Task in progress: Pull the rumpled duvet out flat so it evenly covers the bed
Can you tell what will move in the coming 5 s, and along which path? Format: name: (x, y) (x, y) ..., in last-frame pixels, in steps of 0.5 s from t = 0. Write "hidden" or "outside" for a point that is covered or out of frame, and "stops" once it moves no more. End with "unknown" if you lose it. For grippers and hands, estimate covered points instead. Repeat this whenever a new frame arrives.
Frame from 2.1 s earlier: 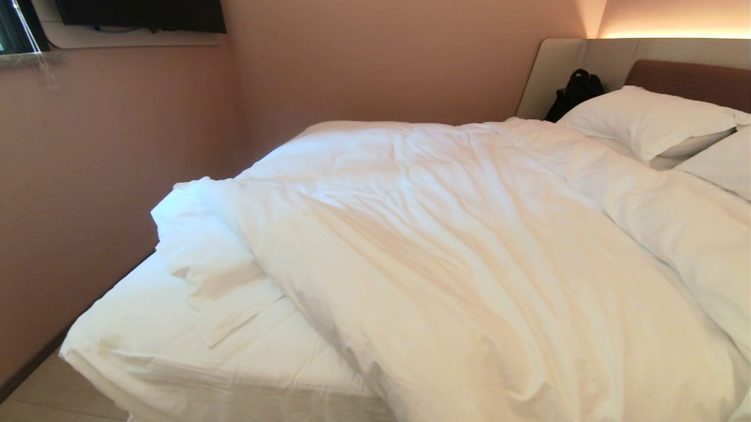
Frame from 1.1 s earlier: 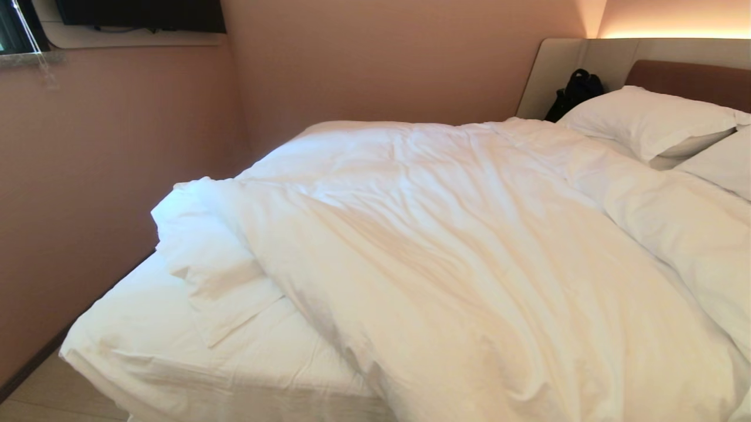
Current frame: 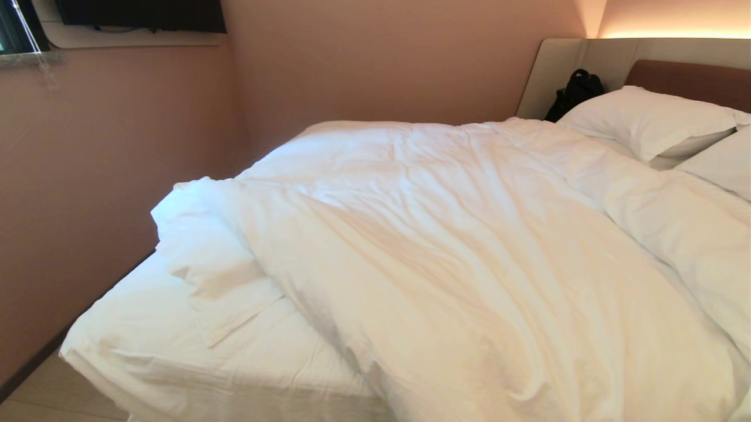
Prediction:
white duvet: (493, 256) (494, 256) (506, 256) (522, 252) (539, 247) (555, 240) (566, 234) (577, 229) (586, 224) (593, 217) (599, 213)

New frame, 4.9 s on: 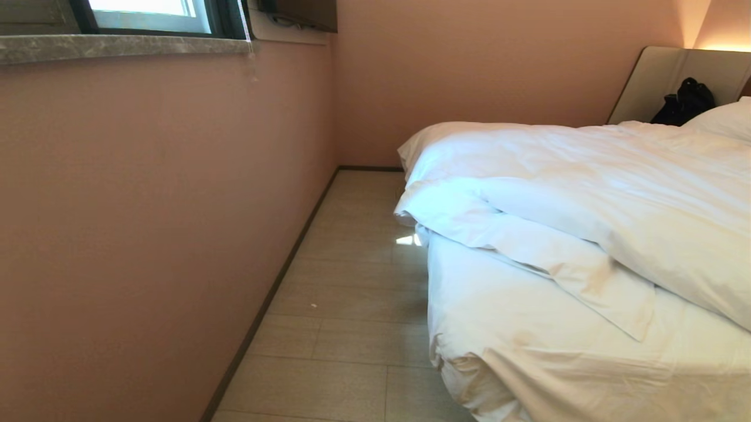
robot's right gripper: outside outside outside (660, 392) outside (735, 383) (659, 316) (637, 287) (618, 305) (605, 308) (600, 307)

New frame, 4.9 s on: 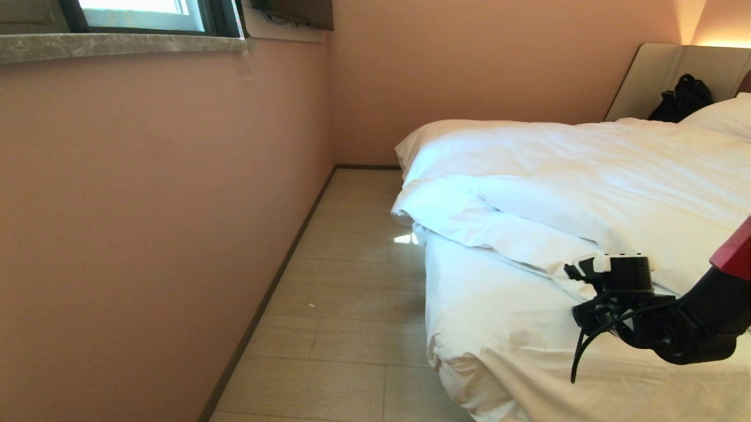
robot's right gripper: (600, 307) (606, 301) (613, 303) (613, 308) (613, 305) (607, 286) (594, 263) (588, 261) (626, 264) (585, 270) (500, 271)

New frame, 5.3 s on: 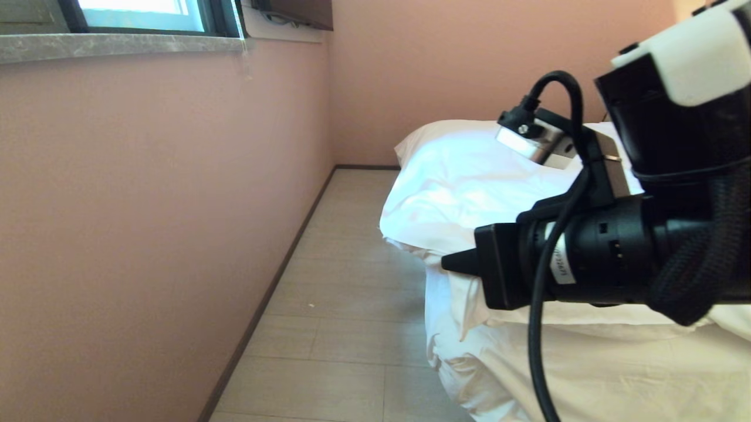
white duvet: (586, 219) (576, 247) (570, 263) (566, 275) (566, 280) (567, 282) (570, 275) stops
robot's right gripper: (460, 265) (368, 261) (307, 282) (287, 311) (287, 330) (278, 348) (308, 303) (508, 221) (734, 250) outside outside

